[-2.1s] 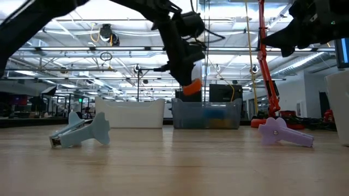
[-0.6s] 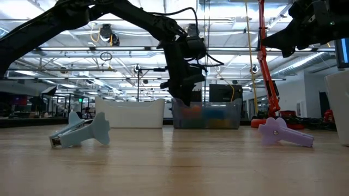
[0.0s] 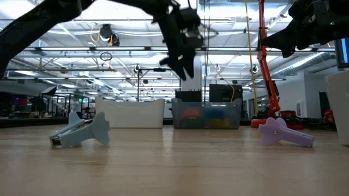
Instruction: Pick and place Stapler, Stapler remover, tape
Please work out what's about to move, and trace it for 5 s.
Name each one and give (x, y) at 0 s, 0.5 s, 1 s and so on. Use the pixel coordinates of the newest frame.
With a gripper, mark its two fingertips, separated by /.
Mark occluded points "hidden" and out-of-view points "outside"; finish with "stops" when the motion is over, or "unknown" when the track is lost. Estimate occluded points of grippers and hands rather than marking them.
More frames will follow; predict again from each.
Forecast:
robot's left gripper: (187, 82)/(193, 79) (171, 51)/(179, 47) (127, 37)/(144, 33) (50, 76)/(74, 79) (56, 90)/(77, 94) (73, 88)/(86, 82) (64, 107)/(78, 102) (68, 122)/(83, 117) (69, 124)/(83, 120) (67, 135)/(81, 132) (77, 129)/(90, 124)
robot's right gripper: (263, 46)/(262, 46) (263, 48)/(263, 48) (266, 59)/(266, 59) stops

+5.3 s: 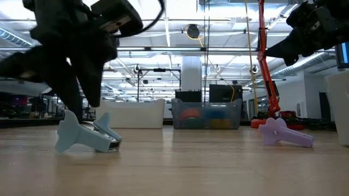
light blue staple remover: (87, 133) (87, 133) (87, 133) (87, 133) (87, 133) (86, 133) (84, 133) (83, 133) (84, 134) (93, 134) (128, 127)
robot's left gripper: (83, 115)/(97, 108) (62, 55)/(89, 44) (61, 58)/(86, 49) (139, 60)/(145, 48) (111, 72)/(103, 63) (117, 104)/(108, 99) (108, 117)/(97, 114) (103, 118)/(92, 115) (105, 118)/(97, 115) (102, 116)/(102, 116) (128, 108)/(128, 108)

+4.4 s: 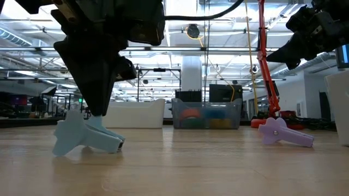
light blue staple remover: (86, 134) (121, 132) (166, 110) (207, 65) (227, 76) (235, 124) stops
robot's left gripper: (99, 116)/(99, 116) (121, 112)/(121, 112) (151, 97)/(151, 97) (206, 52)/(206, 52) (221, 23)/(221, 23) (210, 38)/(210, 38) (183, 82)/(183, 82) (158, 57)/(158, 56) (127, 41)/(127, 40) (116, 43)/(116, 42) (117, 45)/(117, 44)
robot's right gripper: (269, 63)/(268, 63) (269, 62)/(268, 63) (268, 62)/(268, 62) (279, 54)/(279, 54) (277, 40)/(273, 54) (275, 41)/(269, 57) (260, 73)/(257, 84) (239, 91)/(243, 99) (253, 112)/(263, 118) (238, 104)/(248, 112) (241, 109)/(252, 115)

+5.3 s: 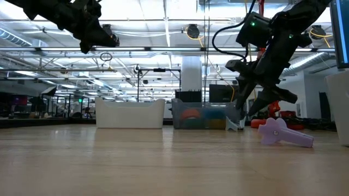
light blue staple remover: (235, 124) (235, 124) (235, 124) (228, 124) (227, 124) (229, 124) (240, 125) stops
robot's right gripper: (237, 112)/(248, 119) (241, 119)/(253, 125) (238, 120)/(248, 127) (232, 128)/(237, 132) (234, 128)/(235, 128) (235, 128)/(235, 128) (247, 115)/(247, 115) (247, 113)/(247, 113) (242, 108)/(245, 112) (251, 117)/(251, 120) (248, 110)/(244, 114)

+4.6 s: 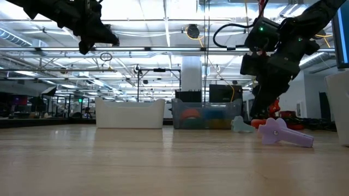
light blue staple remover: (242, 125) (242, 125) (241, 125) (239, 126) (249, 110) (267, 84) (285, 57) hidden hidden hidden hidden
robot's right gripper: (253, 116)/(251, 120) (246, 108)/(241, 113) (239, 122)/(234, 125) (237, 123)/(235, 124) (233, 128)/(232, 128) (236, 117)/(236, 117) (254, 59)/(254, 59) (342, 19)/(342, 19) outside outside outside

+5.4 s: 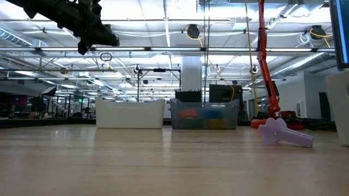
robot's right gripper: outside outside outside outside outside (272, 45)/(270, 52) (275, 90)/(276, 102) (269, 117)/(272, 126) (272, 130)/(275, 137) (276, 130)/(278, 137) (276, 133)/(276, 133)

